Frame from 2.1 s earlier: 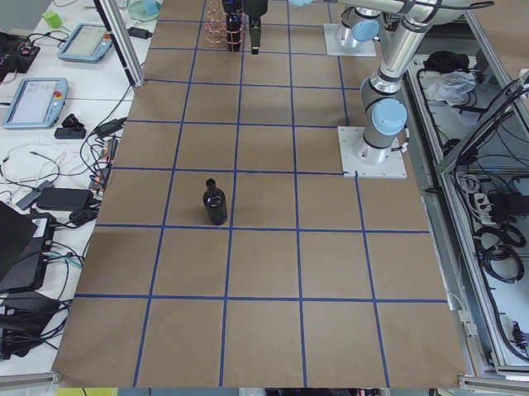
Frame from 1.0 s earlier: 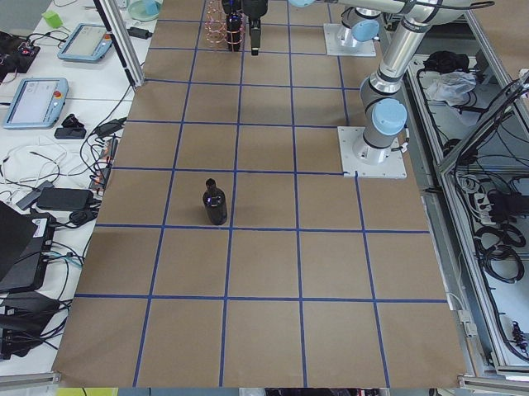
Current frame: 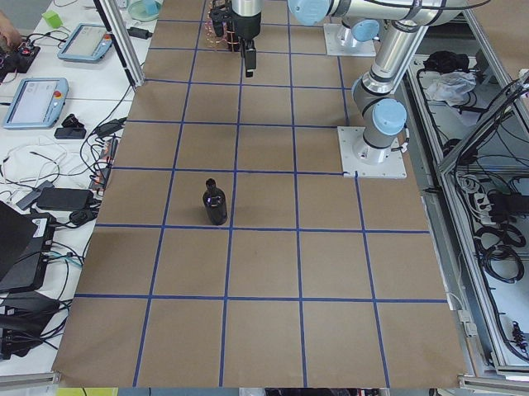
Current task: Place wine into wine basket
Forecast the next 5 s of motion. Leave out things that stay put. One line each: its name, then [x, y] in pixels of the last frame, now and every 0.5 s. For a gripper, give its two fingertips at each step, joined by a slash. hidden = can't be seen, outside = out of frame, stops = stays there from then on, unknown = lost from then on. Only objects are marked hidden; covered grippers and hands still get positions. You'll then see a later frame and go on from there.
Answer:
dark wine bottle: [215, 204] [215, 204] [215, 204] [215, 204] [215, 204] [215, 204] [215, 204] [214, 203] [213, 187] [212, 157] [226, 134]
robot's left gripper: [248, 84]/[243, 65] [237, 129]/[232, 107] [227, 163]/[223, 140] [215, 191]/[214, 167] [210, 199]/[209, 178] [210, 199]/[210, 180] [212, 197]/[212, 181] [211, 194]/[211, 185] [210, 183]/[210, 175] [209, 141]/[209, 134] [219, 102]/[218, 95]

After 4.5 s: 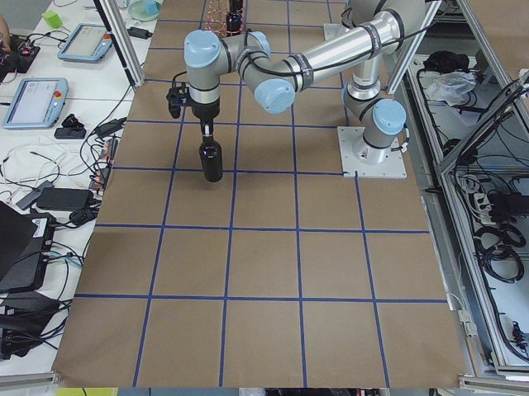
dark wine bottle: [211, 158] [225, 136] [239, 113] [254, 90] [268, 93] [275, 97] [277, 100] stops
robot's left gripper: [209, 145]/[209, 137] [218, 105]/[217, 99] [239, 77]/[237, 71] [260, 74]/[259, 68] [271, 78]/[270, 73] [274, 84]/[273, 78] [275, 85]/[274, 79] [274, 85]/[273, 80] [274, 85]/[273, 79] [274, 85]/[273, 80] [271, 85]/[269, 74]

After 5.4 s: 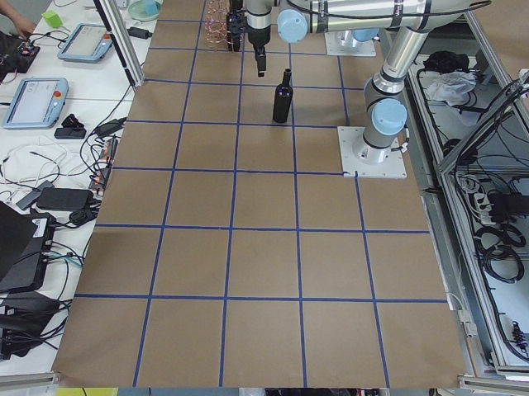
dark wine bottle: [283, 100] [281, 100] [281, 100] [282, 100] [282, 100] [282, 100] [282, 100] [281, 99] [281, 99] [277, 77] [267, 19]
robot's left gripper: [260, 75]/[257, 60] [243, 73]/[240, 55] [239, 93]/[235, 74] [243, 100]/[238, 80] [247, 100]/[243, 81] [248, 101]/[243, 81] [247, 101]/[243, 81] [247, 101]/[243, 81] [247, 101]/[243, 81] [247, 101]/[243, 81] [246, 89]/[242, 71]
robot's right gripper: outside outside outside [254, 16]/[262, 7] [264, 51]/[274, 41] [276, 76]/[284, 63] [282, 84]/[288, 71] [282, 85]/[287, 73] [281, 83]/[284, 77] [272, 60]/[275, 56] outside

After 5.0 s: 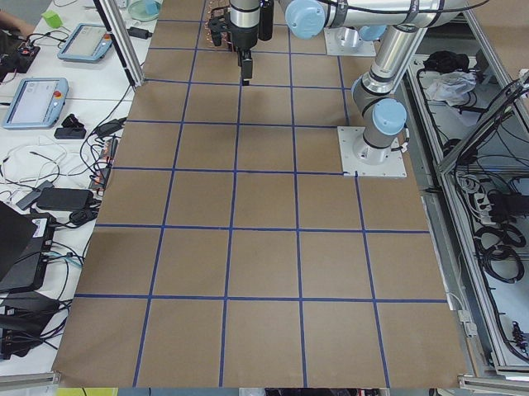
robot's left gripper: [246, 88]/[242, 70] [249, 66]/[245, 49] [250, 61]/[248, 44] stops

